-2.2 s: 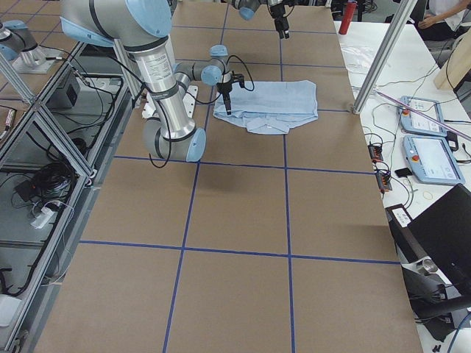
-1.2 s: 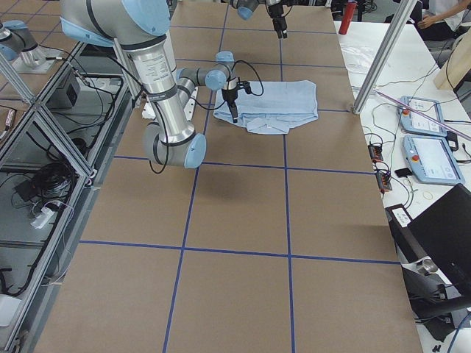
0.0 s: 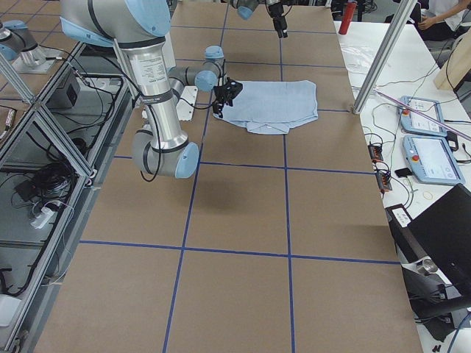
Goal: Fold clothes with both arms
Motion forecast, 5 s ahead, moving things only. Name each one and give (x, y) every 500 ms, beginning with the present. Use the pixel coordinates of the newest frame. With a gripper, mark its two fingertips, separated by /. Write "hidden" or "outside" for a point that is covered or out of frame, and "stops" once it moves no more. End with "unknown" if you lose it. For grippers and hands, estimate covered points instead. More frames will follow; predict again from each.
robot's left gripper: (281, 39)/(286, 39) (282, 39)/(286, 39) (282, 38)/(285, 38) (282, 37)/(285, 37) (281, 37)/(285, 37) (281, 37)/(285, 37) (276, 40)/(280, 38) (251, 52)/(256, 51) (229, 71)/(237, 71) (220, 80)/(227, 82) (218, 82)/(224, 85)
robot's right gripper: (231, 108)/(223, 118) (226, 104)/(212, 112) (227, 108)/(213, 115) (228, 110)/(215, 116) (228, 110)/(217, 115) (223, 112)/(222, 113) stops

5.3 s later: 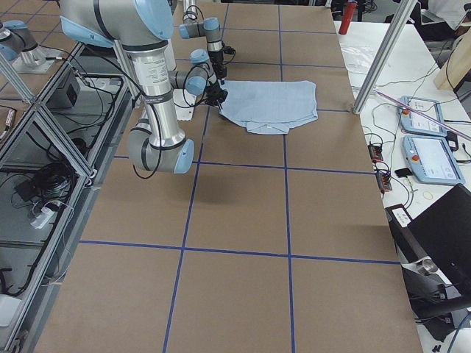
light blue shirt: (269, 105) (261, 103) (255, 101) (260, 102) (265, 103) (269, 105) (273, 107) stops
robot's left gripper: (220, 84)/(223, 85) (220, 80)/(220, 80) (214, 62)/(214, 62) (234, 59)/(234, 59) (264, 64)/(264, 64) (288, 75)/(288, 75) (296, 81)/(296, 81) (299, 72)/(305, 74) (297, 54)/(300, 56) (293, 25)/(291, 29) (287, 7)/(282, 13)
robot's right gripper: (221, 109)/(221, 109) (220, 108)/(220, 108) (213, 92)/(213, 92) (235, 86)/(234, 86) (267, 92)/(266, 93) (286, 100)/(286, 100) (293, 108)/(293, 109) (313, 106)/(303, 115) (315, 126)/(306, 138) (314, 167)/(310, 185) (291, 214)/(293, 237)

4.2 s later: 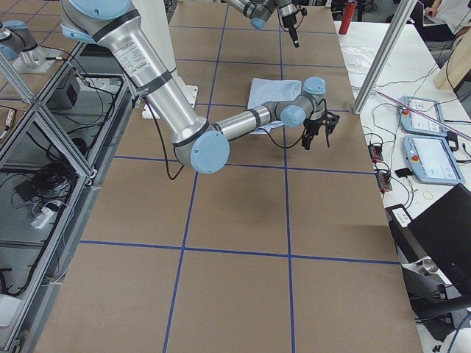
robot's left gripper: (295, 40)/(295, 43) (290, 15)/(285, 20) outside/(282, 4) outside stops
robot's right gripper: (316, 143)/(309, 158) (305, 194)/(304, 215) (283, 219)/(286, 243) (283, 216)/(286, 241) (280, 213)/(284, 237) (291, 198)/(295, 221) (294, 194)/(297, 217) (292, 194)/(295, 217) (291, 192)/(294, 215) (289, 191)/(293, 214) (288, 188)/(291, 211)

